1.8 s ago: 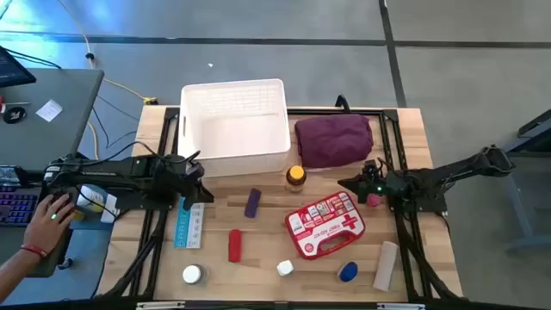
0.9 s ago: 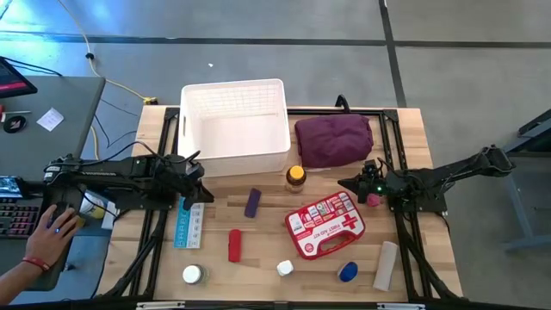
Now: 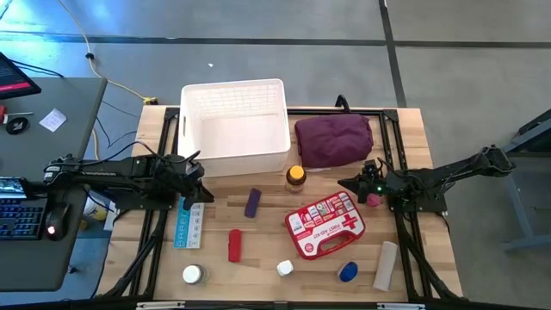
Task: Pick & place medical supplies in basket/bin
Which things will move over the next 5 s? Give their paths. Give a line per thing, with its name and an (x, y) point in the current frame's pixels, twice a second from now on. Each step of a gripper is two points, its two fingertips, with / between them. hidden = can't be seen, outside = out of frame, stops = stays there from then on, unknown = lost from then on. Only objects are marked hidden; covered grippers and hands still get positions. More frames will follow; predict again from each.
robot's left gripper: (213, 198)/(214, 202) (213, 198)/(214, 202) (213, 198)/(214, 202) (215, 196)/(216, 199) (218, 188)/(220, 189) (225, 173)/(223, 172) (225, 155)/(221, 154) (223, 121)/(219, 124) (237, 149)/(236, 155) (239, 134)/(240, 139) (252, 143)/(253, 147)
robot's right gripper: (337, 182)/(337, 182) (337, 182)/(337, 182) (337, 182)/(337, 182) (337, 182)/(337, 182) (337, 182)/(337, 182) (337, 180)/(337, 180) (344, 160)/(344, 160) (347, 145)/(347, 145) (328, 216)/(328, 216) (333, 240)/(329, 228) (336, 254)/(331, 237)

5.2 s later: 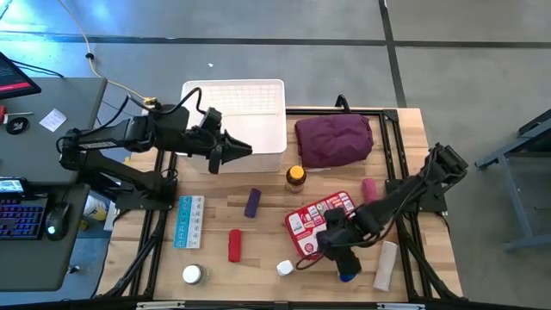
red first aid kit: (325, 225) (325, 225) (323, 223) (306, 194) (288, 164) (270, 141) (249, 129) stops
robot's left gripper: (252, 146)/(253, 150) (251, 156)/(252, 161) (250, 161)/(251, 166) (250, 164)/(250, 169) (230, 143)/(226, 149) (208, 126)/(202, 134) (201, 123)/(195, 131) (216, 123)/(218, 129) (238, 138)/(241, 144) (221, 170)/(224, 177) (189, 194)/(194, 199)
robot's right gripper: (334, 258)/(330, 243) (339, 255)/(336, 243) (338, 246)/(337, 242) (334, 239)/(334, 237) (316, 210)/(316, 208) (263, 149)/(263, 149) (250, 113)/(251, 113) (255, 113)/(255, 112) (299, 123)/(301, 115) (293, 174)/(293, 169) (288, 199)/(290, 194)

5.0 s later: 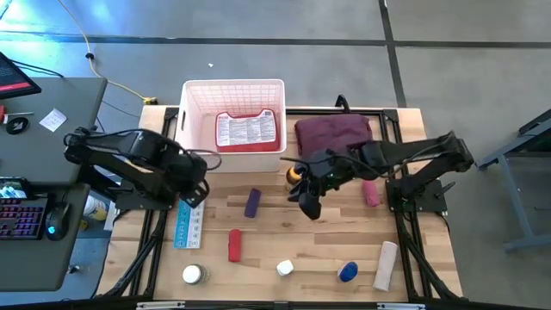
blue and white pill organizer: (189, 221) (189, 221) (189, 221) (203, 221) (213, 220) (214, 220) (214, 220) (218, 220) stops
red bandage roll: (234, 245) (234, 245) (234, 245) (235, 245) (235, 245) (235, 245) (235, 245) (247, 245) stops
purple bandage roll: (252, 203) (252, 203) (252, 203) (252, 203) (252, 203) (252, 203) (252, 203) (252, 203) hidden (274, 208) (288, 210)
robot's left gripper: (189, 194)/(194, 199) (178, 227)/(184, 231) (172, 237)/(179, 239) (207, 235)/(213, 235) (199, 233)/(205, 234) (184, 222)/(191, 223) (194, 229)/(199, 229) (201, 229)/(206, 229) stops
robot's right gripper: (288, 199)/(290, 194) (283, 215)/(286, 206) (287, 229)/(289, 217) (279, 202)/(285, 191) (271, 194)/(277, 189) (236, 199)/(242, 194) (223, 214)/(235, 207) (228, 216)/(241, 209) (242, 229)/(255, 221) (231, 199)/(245, 194) (224, 209)/(237, 205)

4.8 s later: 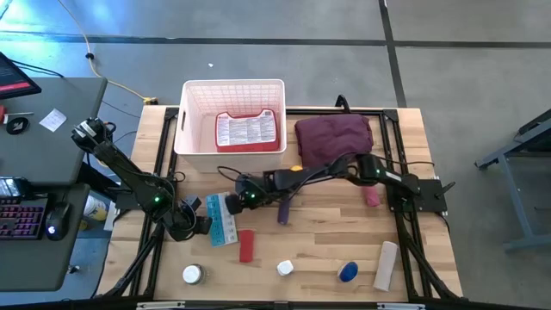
blue and white pill organizer: (221, 219) (221, 219) (221, 218) (219, 217) (222, 213) (238, 157) (243, 109) (236, 98) (237, 108) (245, 123) (246, 148)
purple bandage roll: (284, 209) (295, 211) stops
robot's left gripper: (203, 230)/(208, 231) (205, 225)/(210, 226) (205, 222)/(209, 223) (204, 223)/(209, 225) (199, 233)/(203, 235) (191, 185)/(188, 189) (176, 134)/(175, 139) (164, 111)/(164, 115) (168, 107)/(171, 111) (178, 117)/(182, 120) (179, 117)/(182, 120)
robot's right gripper: (229, 210)/(242, 207) (222, 224)/(234, 221) (214, 220)/(224, 218) (218, 219)/(223, 217) (221, 219)/(223, 217) (243, 170)/(246, 165) (253, 101)/(256, 97) (242, 108)/(246, 103) (243, 117)/(245, 112) (250, 131)/(251, 126) (250, 133)/(253, 127)

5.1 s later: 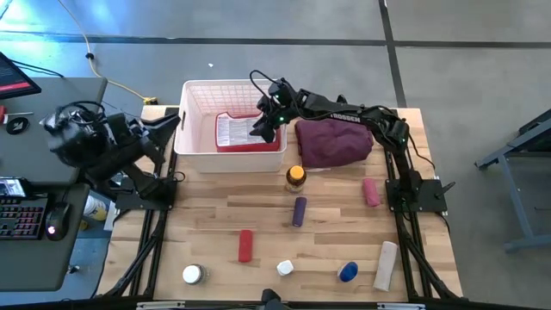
robot's left gripper: (178, 114)/(181, 118) (169, 102)/(172, 106) (161, 89)/(168, 94) (179, 108)/(182, 117) (233, 110)/(234, 116) (234, 114)/(240, 118) (219, 123)/(222, 127) (204, 125)/(205, 126) (202, 127)/(202, 128) (212, 126)/(213, 127) (220, 121)/(221, 123)
robot's right gripper: (250, 133)/(253, 127) (242, 120)/(245, 114) (244, 102)/(245, 96) (248, 92)/(249, 86) (260, 98)/(260, 93) (291, 94)/(291, 86) (298, 98)/(299, 89) (296, 88)/(298, 80) (294, 71)/(297, 63) stops

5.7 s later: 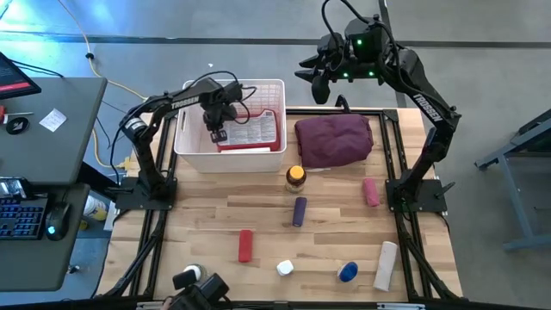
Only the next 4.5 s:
robot's left gripper: (213, 129)/(214, 131) (216, 126)/(217, 129) (214, 125)/(215, 127) (219, 112)/(221, 115) (235, 110)/(237, 113) (271, 127)/(272, 131) (291, 144)/(289, 157) (301, 164)/(294, 186) (304, 166)/(296, 184) (303, 164)/(296, 182)
robot's right gripper: (296, 74)/(299, 66) (296, 75)/(299, 67) (297, 77)/(300, 69) (298, 80)/(301, 72) (303, 95)/(306, 88) (332, 98)/(334, 91) (349, 119)/(352, 114) (338, 152)/(342, 147) (343, 178)/(346, 170) (348, 185)/(350, 177)

